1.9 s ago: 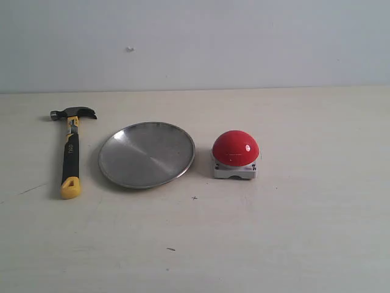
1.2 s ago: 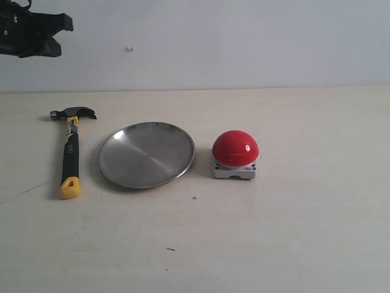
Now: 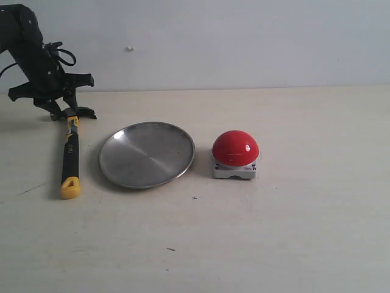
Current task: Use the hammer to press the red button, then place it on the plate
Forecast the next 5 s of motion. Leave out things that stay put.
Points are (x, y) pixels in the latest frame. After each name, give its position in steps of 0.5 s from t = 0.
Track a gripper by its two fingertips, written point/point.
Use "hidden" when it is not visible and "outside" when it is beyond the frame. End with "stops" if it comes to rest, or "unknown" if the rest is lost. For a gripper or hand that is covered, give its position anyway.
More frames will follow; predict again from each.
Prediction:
black and yellow claw hammer: (72, 151) (72, 151) (70, 152) (68, 152) (64, 152) (72, 126) (79, 117) (101, 100) (113, 91) (123, 83) (136, 67)
robot's left gripper: (60, 115)/(79, 111) (61, 123)/(79, 119) (62, 130)/(80, 126) (66, 134)/(80, 131) (66, 131)/(79, 129) (76, 101)/(90, 99) (88, 98)/(101, 97) (110, 68)/(121, 65) (119, 52)/(128, 51) (130, 43)/(137, 45) (146, 26)/(156, 29)

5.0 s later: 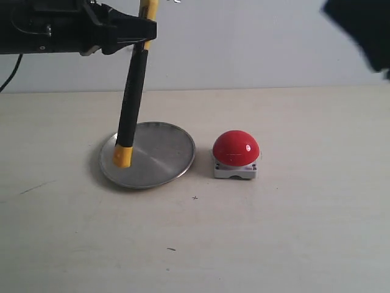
black and yellow claw hammer: (136, 67) (140, 65) (144, 63) (147, 63) (151, 64) (157, 65) (160, 67) (181, 78) (230, 75) (274, 92) (304, 111)
robot's left gripper: (146, 26)/(156, 29) (130, 3)/(142, 1) (146, 6)/(158, 4) (153, 7)/(165, 5) (155, 7)/(167, 5) (159, 8)/(172, 6) (157, 2)/outside (120, 13)/(128, 11) (35, 24)/(36, 24) outside outside
robot's right gripper: outside (156, 77)/(181, 77) (117, 59)/(147, 60) (121, 65)/(148, 66) (124, 64)/(146, 66) (132, 68)/(144, 68) (136, 70)/(149, 71) (168, 75)/(180, 77) (221, 55)/(235, 52) (260, 80)/(276, 75) (280, 116)/(297, 110)

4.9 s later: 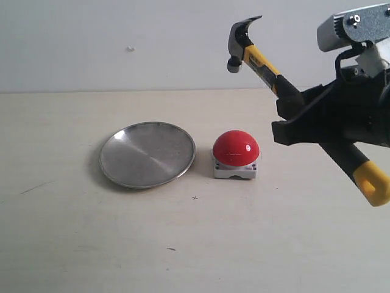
black and yellow claw hammer: (305, 110) (298, 113) (277, 145) (251, 127) (196, 108) (163, 125) (160, 142) (157, 146) (154, 151) (153, 156) (153, 156)
robot's right gripper: (277, 106)/(294, 100) (272, 165)/(286, 158) (255, 147)/(270, 142) (241, 111)/(255, 110) (180, 98)/(190, 105) (150, 118)/(161, 122) (150, 134)/(161, 138) (148, 140)/(159, 143) (144, 145)/(161, 149) (136, 109)/(151, 111) (205, 92)/(205, 92)

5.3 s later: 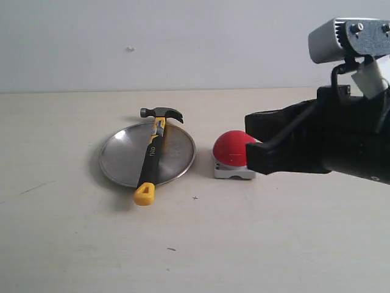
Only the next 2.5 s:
robot's right gripper: (247, 125)/(247, 125) (348, 112)/(349, 112) outside outside outside outside

